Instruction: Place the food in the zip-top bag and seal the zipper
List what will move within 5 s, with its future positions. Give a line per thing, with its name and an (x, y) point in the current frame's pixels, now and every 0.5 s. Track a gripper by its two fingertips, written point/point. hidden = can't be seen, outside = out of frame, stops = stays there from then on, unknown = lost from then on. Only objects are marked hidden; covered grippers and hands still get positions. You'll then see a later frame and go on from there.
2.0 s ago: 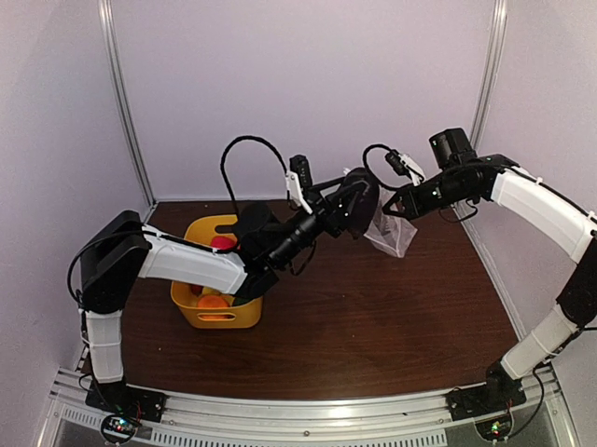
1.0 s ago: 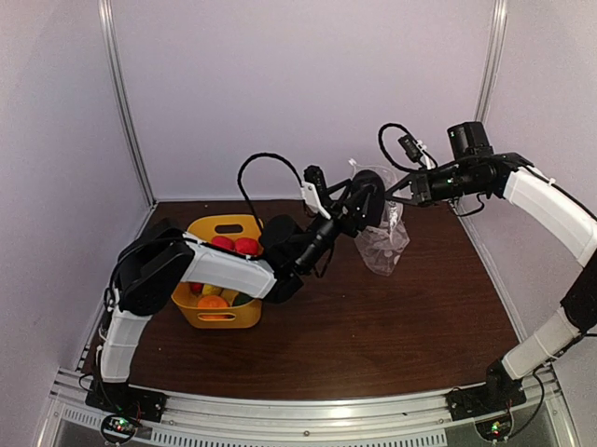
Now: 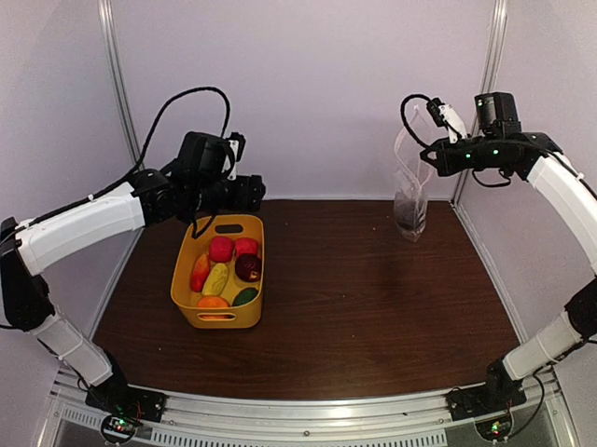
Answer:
clear zip-top bag: (411, 179) (399, 218) (396, 221) (394, 221) (394, 222) (386, 223) (385, 221) (382, 226) stops
dark purple eggplant: (409, 213) (416, 240) (413, 243) (411, 244) (410, 245) (402, 248) (399, 249) stops
dark red apple: (248, 267) (248, 267) (250, 266) (253, 248) (255, 208) (344, 200) (370, 197) (371, 223) (385, 248) stops
robot's left gripper: (235, 188)/(266, 191) (230, 256)/(256, 260) (234, 265)/(259, 267) (236, 262)/(257, 263) (234, 212)/(255, 210) (327, 199)/(345, 202) (356, 200)/(373, 201) (351, 222)/(369, 223) (357, 196)/(388, 205) (282, 196)/(315, 210) (212, 258)/(237, 267)
robot's right gripper: (422, 157)/(422, 157) (402, 211)/(402, 211) (393, 216)/(393, 216) (393, 216)/(393, 216) (392, 217)/(393, 217) (386, 220)/(386, 220) (383, 218)/(383, 218) (384, 216)/(384, 216) stops

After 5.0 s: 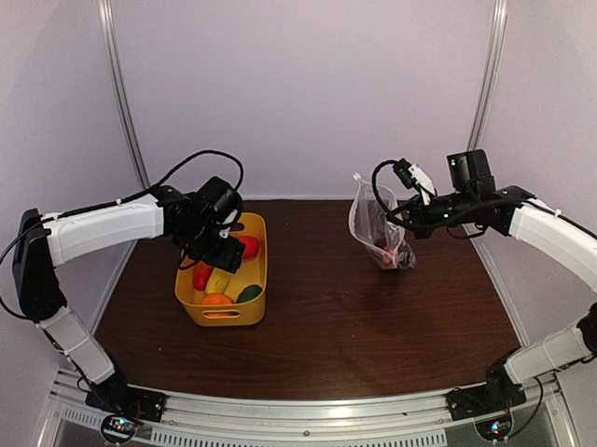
clear zip-top bag: (379, 226) (381, 227) (381, 228) (380, 228) (380, 228) (380, 228) (380, 226) (380, 227) (377, 236) (377, 236) (373, 246)
dark purple eggplant: (396, 252) (397, 252) (397, 253) (397, 253) (397, 252) (397, 252) (393, 255) (394, 255) (393, 262) (391, 268) (391, 273)
dark red apple: (384, 252) (386, 251) (386, 251) (386, 251) (385, 250) (384, 250) (376, 250) (377, 252) (372, 259) (370, 259) (368, 271)
yellow corn cob: (218, 279) (218, 279) (219, 278) (262, 248) (309, 216) (354, 189) (372, 215) (372, 212) (375, 237) (380, 248) (375, 250)
robot's left gripper: (212, 256)/(238, 265) (215, 272)/(234, 279) (214, 274)/(231, 281) (212, 252)/(228, 258) (262, 200)/(277, 202) (353, 187)/(365, 186) (371, 215)/(382, 212) (368, 213)/(381, 206) (355, 222)/(383, 208) (355, 205)/(383, 197) (286, 181)/(317, 186)

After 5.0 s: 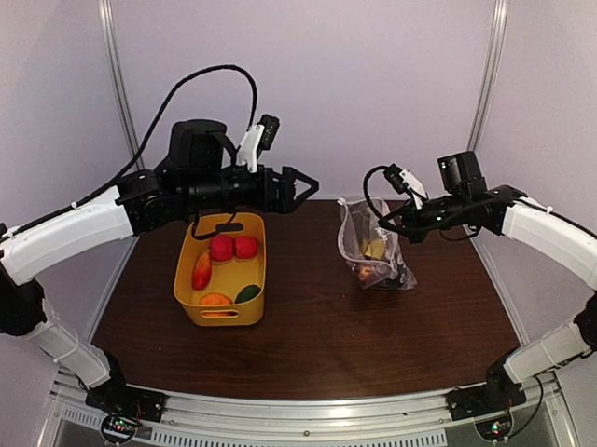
clear zip-top bag: (373, 246) (374, 246) (376, 247) (376, 247) (376, 247) (376, 247) (376, 247) (378, 244) (382, 239) (386, 251) (384, 249)
dark purple eggplant: (391, 273) (391, 273) (392, 274) (392, 274) (392, 274) (392, 274) (392, 274) (391, 274) (383, 283) (397, 292) (394, 291)
yellow corn cob: (375, 250) (375, 250) (374, 251) (374, 251) (374, 251) (374, 251) (374, 251) (377, 248) (388, 258) (399, 268) (395, 268)
green avocado: (247, 294) (247, 294) (247, 294) (247, 294) (246, 294) (254, 276) (295, 218) (360, 205) (379, 215) (374, 224) (373, 224)
robot's left gripper: (286, 181)/(317, 186) (214, 239)/(242, 246) (225, 271)/(248, 281) (233, 288)/(254, 297) (240, 295)/(256, 300) (238, 262)/(255, 267) (293, 213)/(309, 218) (353, 209)/(367, 210) (368, 215)/(385, 212) (373, 195)/(396, 189) (362, 192)/(384, 190)
robot's right gripper: (381, 224)/(381, 224) (389, 227)/(389, 227) (389, 228)/(389, 228) (388, 229)/(389, 228) (388, 228)/(389, 228) (389, 228)/(389, 228) (389, 228)/(389, 228) (388, 218)/(388, 217) (394, 196)/(394, 195) (395, 205)/(395, 205) (396, 204)/(396, 204)

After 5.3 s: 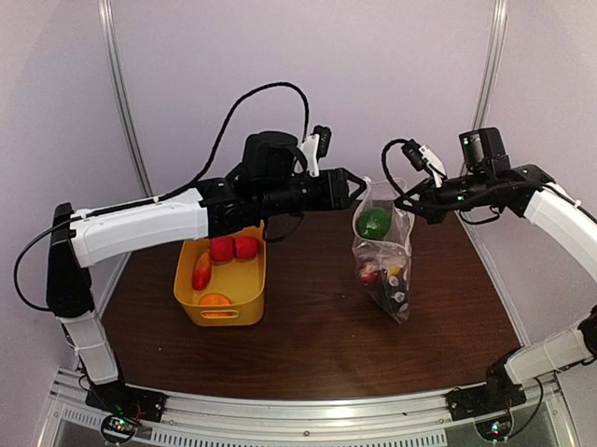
clear zip-top bag: (383, 248) (384, 249) (379, 235) (379, 227) (390, 233) (388, 235) (389, 235) (389, 235) (388, 238) (383, 245) (384, 242)
dark purple eggplant: (393, 291) (394, 292) (380, 276) (377, 265) (393, 269) (393, 270) (393, 270) (393, 270) (389, 275) (381, 284) (387, 279)
dark red apple: (370, 273) (371, 276) (369, 263) (370, 254) (376, 256) (375, 259) (376, 259) (376, 259) (380, 268) (382, 281) (379, 275)
yellow corn cob: (393, 268) (393, 270) (363, 255) (352, 244) (378, 245) (377, 247) (377, 247) (377, 247) (369, 258) (353, 275) (363, 262)
green avocado: (373, 223) (374, 229) (367, 231) (372, 237) (393, 246) (392, 248) (392, 248) (392, 248) (391, 251) (386, 257) (390, 254)
round orange: (215, 305) (215, 305) (215, 305) (215, 305) (215, 305) (215, 306) (215, 308) (231, 267) (291, 221) (379, 197) (390, 197)
robot's left gripper: (345, 187)/(364, 186) (351, 220)/(360, 220) (361, 197)/(361, 197) (341, 202)/(359, 201) (228, 244)/(254, 247) (205, 290)/(233, 300) (205, 301)/(236, 313) (218, 267)/(246, 274) (273, 202)/(294, 203) (381, 188)/(398, 190) (378, 187)/(399, 184)
robot's right gripper: (397, 204)/(397, 204) (396, 206)/(396, 206) (406, 199)/(406, 199) (421, 184)/(421, 184) (409, 198)/(409, 198) (406, 200)/(407, 200) (407, 202)/(407, 202) (407, 203)/(407, 203) (407, 194)/(407, 194) (402, 192)/(402, 192) (400, 190)/(400, 190)

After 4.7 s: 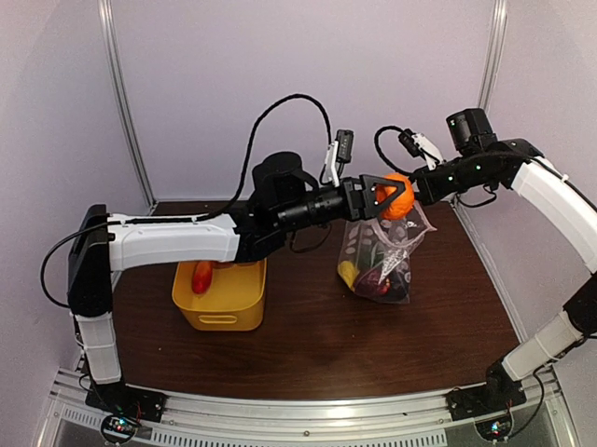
dark purple eggplant: (378, 285) (393, 275) (394, 281) stops
dark red apple: (378, 282) (379, 270) (375, 270) (375, 275) (379, 278) stops
yellow corn cob: (350, 276) (372, 253) (375, 256) hidden hidden hidden hidden hidden hidden hidden hidden
green avocado: (382, 259) (395, 250) (396, 252) (393, 255) (393, 260) stops
round orange: (394, 197) (387, 198) (369, 231) (370, 241) (368, 247) stops
red-orange mango: (201, 275) (201, 275) (201, 275) (201, 275) (201, 275) (201, 275) (201, 275) (205, 274) (210, 255) (317, 214) (395, 207)
robot's left gripper: (385, 187)/(403, 186) (372, 191)/(397, 188) (366, 188)/(400, 186) (352, 163)/(389, 170) (226, 223)/(262, 233) (197, 259)/(228, 268) (194, 270)/(220, 280) (197, 276)/(213, 282) (202, 260)/(219, 265) (305, 219)/(319, 221) (394, 215)/(404, 209)
robot's right gripper: (401, 192)/(401, 192) (400, 188)/(400, 188) (399, 188)/(399, 187) (403, 189)/(403, 189) (409, 195)/(409, 195) stops

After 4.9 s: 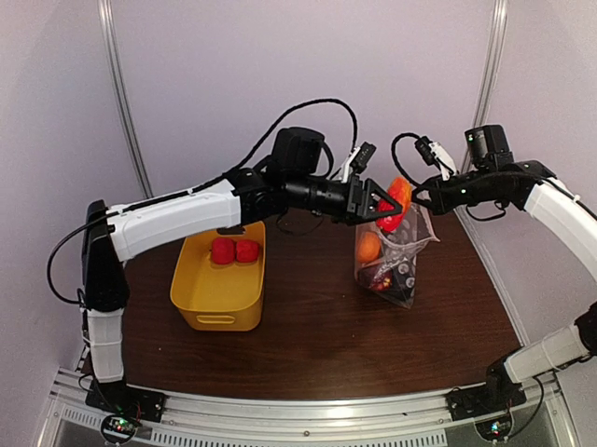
dark purple eggplant: (390, 281) (401, 282) (402, 286) (398, 281) (403, 284) stops
dark red apple: (380, 278) (389, 275) (386, 272) (390, 276) stops
green avocado: (393, 260) (405, 259) (409, 261) hidden hidden hidden hidden hidden hidden hidden hidden
round orange: (368, 247) (379, 245) (382, 240) (376, 244) (382, 245) (378, 248) stops
red-orange mango: (394, 205) (399, 219) (392, 235) (399, 251) (405, 257) stops
bright red apple: (223, 250) (223, 250) (223, 250) (223, 250) (223, 250) (223, 250) (223, 250) (222, 247) (248, 224) (338, 201) (396, 198)
robot's left gripper: (389, 214)/(399, 210) (394, 228)/(406, 218) (387, 198)/(408, 174) (319, 159)/(353, 156) (219, 218)/(250, 226) (207, 241)/(231, 247) (208, 243)/(233, 247) (209, 244)/(229, 245) (225, 216)/(247, 217) (331, 196)/(349, 200) (391, 188)/(407, 193)
robot's right gripper: (411, 197)/(411, 197) (414, 188)/(414, 188) (415, 189)/(415, 189) (418, 188)/(419, 188) (419, 191)/(419, 191) stops

